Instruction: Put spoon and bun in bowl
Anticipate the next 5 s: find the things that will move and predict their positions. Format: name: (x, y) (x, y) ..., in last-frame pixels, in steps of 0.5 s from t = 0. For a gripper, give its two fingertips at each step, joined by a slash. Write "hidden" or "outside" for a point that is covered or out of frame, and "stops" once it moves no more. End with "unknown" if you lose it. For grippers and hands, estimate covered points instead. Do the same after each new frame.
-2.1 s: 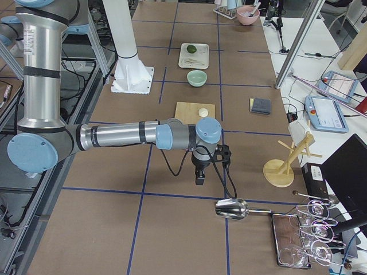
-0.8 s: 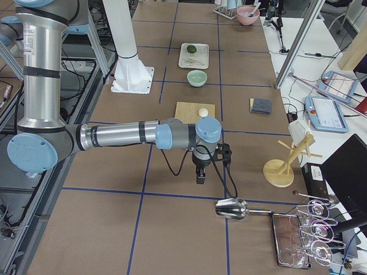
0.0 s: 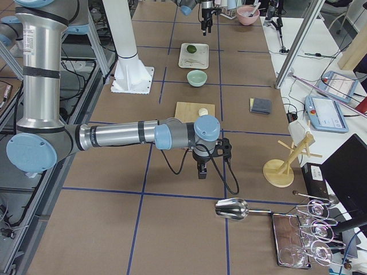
white spoon: (194, 62) (194, 62) (194, 62) (194, 62) (196, 64) (199, 66) (202, 68) (204, 68) (203, 73) stops
robot's left gripper: (209, 32)/(204, 35) (204, 49)/(199, 54) (200, 56)/(195, 61) (198, 60)/(194, 64) (196, 62)/(195, 63) (198, 62)/(197, 63) (202, 68)/(202, 69) (206, 69)/(206, 70) (205, 67)/(207, 69) (204, 64)/(206, 67) (205, 54)/(206, 56)
robot's right gripper: (199, 156)/(200, 175) (200, 155)/(201, 174) (198, 157)/(199, 176) (197, 159)/(198, 178) (197, 159)/(197, 178) (197, 158)/(197, 177) (197, 157)/(198, 176) (197, 157)/(198, 176) (197, 155)/(198, 174) (199, 152)/(200, 171) (201, 135)/(201, 151)

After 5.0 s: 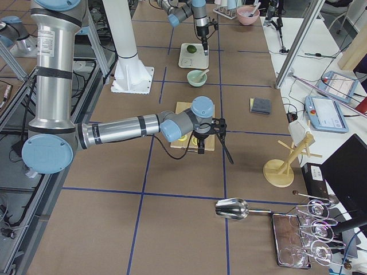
white bun: hidden hidden (203, 112) (203, 112) (203, 112) (205, 108) (204, 99) (199, 84) (196, 76) hidden hidden
robot's left gripper: (205, 53)/(206, 56) (206, 46)/(206, 49) (206, 46)/(206, 49) (206, 47)/(205, 50) (206, 47)/(205, 50) (206, 47)/(205, 50) (206, 45)/(206, 48) (205, 42)/(204, 45) (204, 41)/(204, 44) (204, 41)/(204, 44) (204, 38)/(203, 42)
robot's right gripper: (200, 134)/(201, 151) (199, 114)/(198, 128) (202, 105)/(201, 117) (202, 107)/(202, 118) (201, 109)/(201, 118) (202, 111)/(201, 114) (203, 97)/(203, 99) (198, 80)/(197, 82) (195, 73)/(193, 78) (197, 70)/(194, 79) (204, 83)/(200, 94)

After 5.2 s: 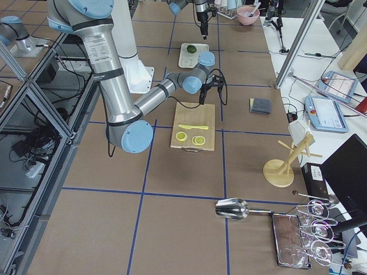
robot's left gripper: (206, 35)/(204, 39) (214, 17)/(210, 22) outside/(214, 2) outside outside stops
robot's right gripper: (205, 92)/(202, 104) (208, 122)/(207, 137) (207, 146)/(210, 163) (207, 149)/(211, 167) (206, 150)/(211, 167) (205, 150)/(209, 168) (202, 157)/(206, 175) (201, 158)/(205, 176) (201, 159)/(205, 177) (201, 162)/(204, 180) (201, 163)/(204, 181)

